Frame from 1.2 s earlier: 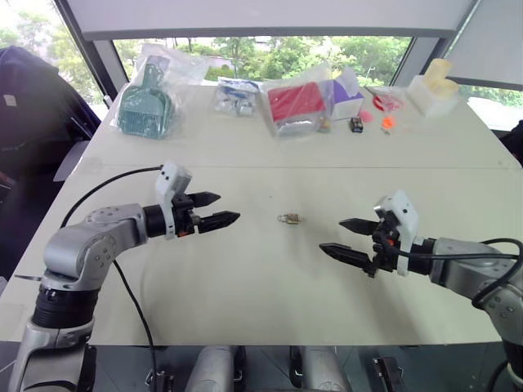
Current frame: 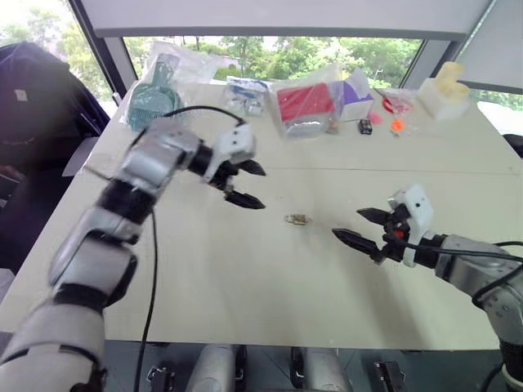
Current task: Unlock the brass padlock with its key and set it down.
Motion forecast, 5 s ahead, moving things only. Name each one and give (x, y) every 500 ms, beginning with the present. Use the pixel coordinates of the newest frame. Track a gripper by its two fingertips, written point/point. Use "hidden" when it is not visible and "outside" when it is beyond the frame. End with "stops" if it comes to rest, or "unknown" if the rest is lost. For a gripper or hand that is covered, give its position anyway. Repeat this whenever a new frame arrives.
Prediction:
brass padlock with key: (297, 220) (297, 220) (299, 220) (302, 209) (311, 184) (316, 179) (316, 175) (314, 171) (314, 162) (312, 155) (314, 153)
left gripper: (266, 207)/(266, 175) (290, 225)/(292, 195) (300, 232)/(301, 210) (306, 216)/(306, 204) (315, 192)/(316, 180) (321, 187)/(321, 172) (321, 183)/(322, 169) (321, 178)/(322, 165) (319, 169)/(320, 153) (316, 161)/(318, 146) (317, 160)/(320, 145)
right gripper: (332, 229)/(356, 211) (336, 229)/(366, 215) (334, 229)/(365, 219) (323, 214)/(351, 204) (315, 187)/(339, 182) (322, 179)/(332, 176) (325, 175)/(328, 173) (322, 170)/(326, 169) (323, 158)/(325, 156) (320, 153)/(325, 150) (318, 159)/(334, 157)

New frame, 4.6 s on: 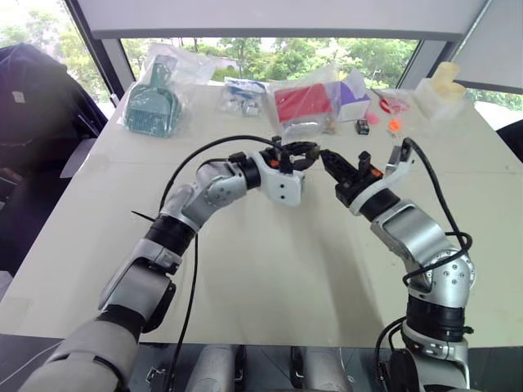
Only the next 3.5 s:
brass padlock with key: (311, 154) (315, 153) (320, 157) (320, 163) (321, 163) (324, 161) (317, 159) (312, 164)
left gripper: (315, 159)/(317, 145) (317, 161)/(320, 145) (321, 167)/(325, 149) (321, 172)/(325, 155) (316, 172)/(313, 144) (310, 170)/(299, 130) (311, 165)/(301, 125) (315, 155)/(303, 114)
right gripper: (320, 152)/(324, 149) (318, 161)/(336, 159) (315, 162)/(332, 160) (313, 164)/(322, 161) (315, 163)/(323, 161) (320, 163)/(326, 159) (313, 163)/(319, 159) (307, 168)/(313, 165)

